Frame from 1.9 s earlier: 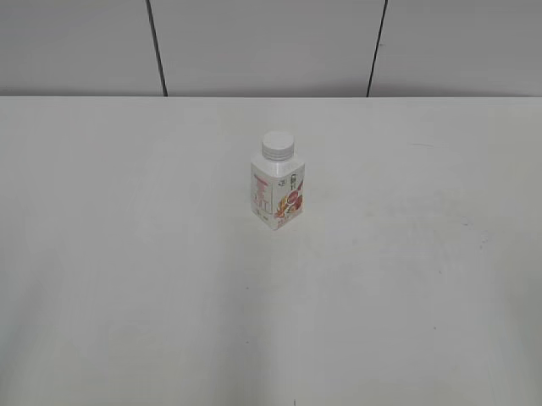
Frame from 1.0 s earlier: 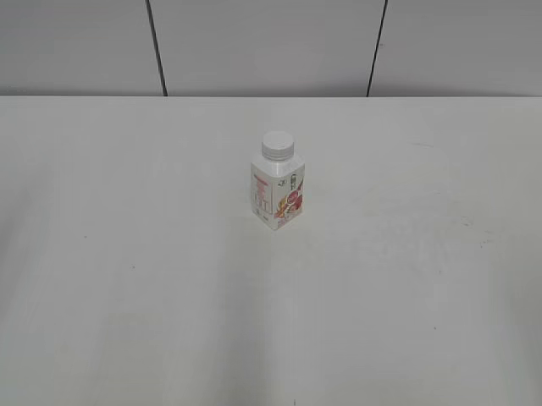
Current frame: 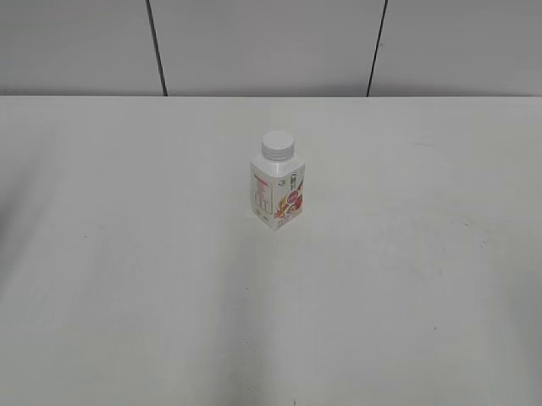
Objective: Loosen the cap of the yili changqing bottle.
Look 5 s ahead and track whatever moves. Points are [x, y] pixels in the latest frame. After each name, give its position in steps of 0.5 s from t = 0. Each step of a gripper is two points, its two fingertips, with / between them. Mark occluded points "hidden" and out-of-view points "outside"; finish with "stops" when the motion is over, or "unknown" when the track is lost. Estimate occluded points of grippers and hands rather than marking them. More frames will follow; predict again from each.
white yogurt bottle: [278, 187] [278, 187] [278, 187] [278, 187] [278, 187] [278, 187] [278, 187] [278, 187] [278, 187] [280, 190] [284, 196]
white bottle cap: [278, 144] [278, 144] [278, 144] [278, 144] [278, 144] [278, 144] [278, 144] [278, 144] [278, 144] [280, 147] [286, 154]
robot's left gripper: outside outside outside/[23, 129] [55, 183]/[88, 195] [77, 181]/[109, 195] [134, 177]/[155, 202] [187, 172]/[205, 201] [242, 179]/[259, 207] [271, 177]/[289, 203] [270, 174]/[289, 196] [275, 181]/[288, 198]

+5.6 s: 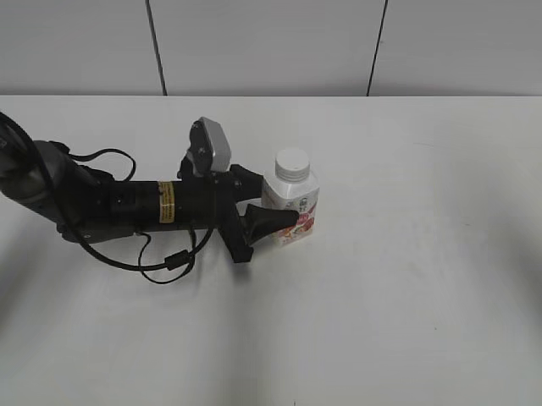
white yogurt bottle: [290, 204] [295, 214] [299, 219] stops
white bottle cap: [292, 162] [299, 174] [301, 179] [300, 178] [300, 178] [300, 178] [300, 178] [300, 178] [300, 178] [300, 178] [300, 173]
robot's left gripper: [287, 196]/[296, 217] [292, 206]/[299, 230] [294, 211]/[300, 234] stops
robot's right gripper: outside outside [478, 120]/[521, 121] [355, 144]/[395, 137] [292, 144]/[331, 135] [282, 169]/[319, 160] [283, 173]/[319, 163] [282, 178]/[318, 169] [284, 178]/[312, 170] [287, 181]/[309, 167] [296, 185]/[299, 162]

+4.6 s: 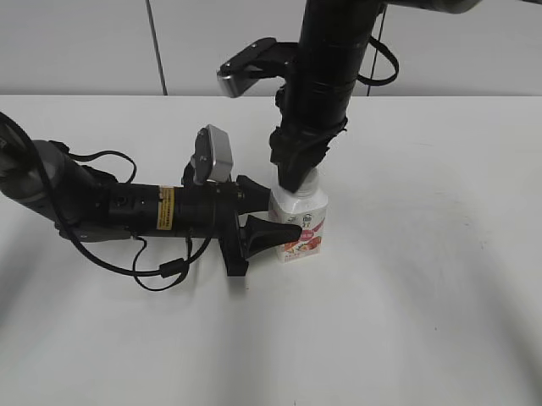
white bottle cap: [300, 178] [301, 165] [302, 137] [302, 122] [346, 119] [468, 166] [454, 183] [435, 199] [423, 210] [421, 214] [420, 218]
robot's left gripper: [293, 213]/[298, 235] [293, 214]/[298, 235] [293, 214]/[298, 235] [293, 215]/[298, 236] [293, 215]/[298, 236] [293, 215]/[298, 236] [293, 215]/[298, 236] [293, 215]/[298, 236] [293, 215]/[298, 236] [293, 215]/[298, 237] [287, 215]/[293, 250]
robot's right gripper: [291, 184]/[305, 164] [295, 183]/[298, 160] [292, 145]/[299, 121] [282, 119]/[312, 112] [314, 111]/[345, 102] [442, 161]/[474, 157] [436, 193]/[465, 191] [416, 193]/[444, 191] [412, 204]/[439, 202] [406, 206]/[449, 202] [412, 190]/[455, 187]

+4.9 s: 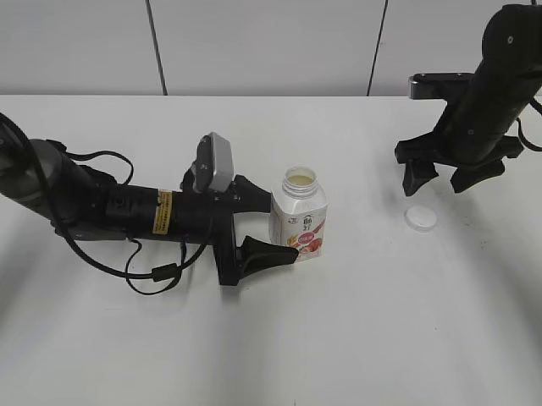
robot's left gripper: [289, 216]/[295, 250] [265, 220]/[268, 255] [231, 162]/[239, 198] [131, 85]/[159, 114] [50, 92]/[87, 112] [24, 85]/[62, 95] outside/[22, 135] outside outside outside outside
robot's right gripper: [411, 192]/[453, 188] [420, 171]/[465, 166] [433, 150]/[478, 141] [434, 101]/[479, 92] [457, 83]/[505, 70] [486, 95]/[536, 86] [509, 82]/outside outside outside outside outside

